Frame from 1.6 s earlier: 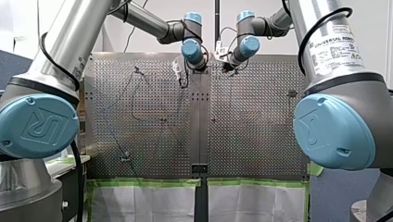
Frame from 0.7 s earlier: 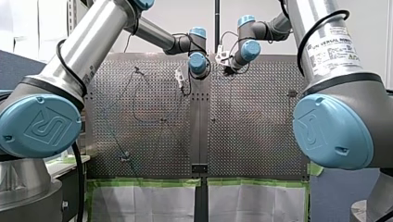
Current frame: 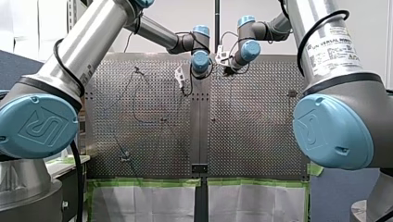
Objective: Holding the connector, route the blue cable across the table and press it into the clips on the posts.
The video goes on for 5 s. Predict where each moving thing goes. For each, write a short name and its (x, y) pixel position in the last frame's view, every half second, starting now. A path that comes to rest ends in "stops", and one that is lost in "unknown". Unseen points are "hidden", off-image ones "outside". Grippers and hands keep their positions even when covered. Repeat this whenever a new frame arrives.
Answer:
thin blue cable: (154, 110) (154, 111) (155, 111) (157, 112) (160, 113) (162, 114) (163, 114) stops
robot's left gripper: (200, 74) (200, 78) (200, 85) (202, 100) (201, 119) (206, 122) (206, 123) (203, 118) (202, 121) (201, 121) (200, 124)
robot's right gripper: (226, 71) (225, 76) (228, 88) (229, 99) (230, 113) (232, 119) (235, 119) (237, 120) (239, 116) stops

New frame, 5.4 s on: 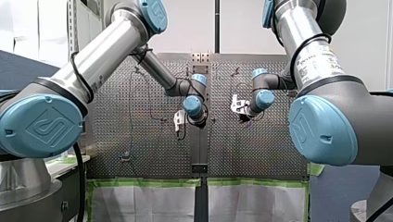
thin blue cable: (166, 113) (167, 113) (169, 113) (170, 113) (171, 113) (172, 113) (172, 113) (173, 113) (174, 112) stops
robot's left gripper: (203, 122) (213, 119) (226, 112) (227, 118) (230, 113) (230, 114) (231, 119) (232, 117) (233, 116) (231, 110) (231, 89)
robot's right gripper: (241, 118) (241, 121) (244, 123) (250, 118) (251, 117) (249, 116) (248, 116) (248, 116) (249, 116) (248, 106) (248, 89)

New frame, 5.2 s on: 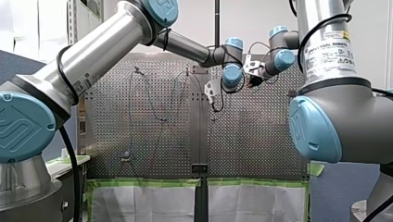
robot's left gripper: (230, 87) (229, 79) (227, 74) (224, 75) (223, 80) (225, 82) (224, 84) (229, 73) (227, 62) (221, 47) (214, 33)
robot's right gripper: (250, 82) (250, 72) (251, 68) (251, 71) (254, 71) (254, 71) (254, 72) (254, 72) stops

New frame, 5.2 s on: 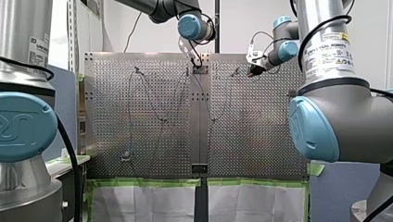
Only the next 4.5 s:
robot's left gripper: (212, 31) (209, 54) (208, 81) (204, 92) (196, 109) (184, 125) (172, 137) stops

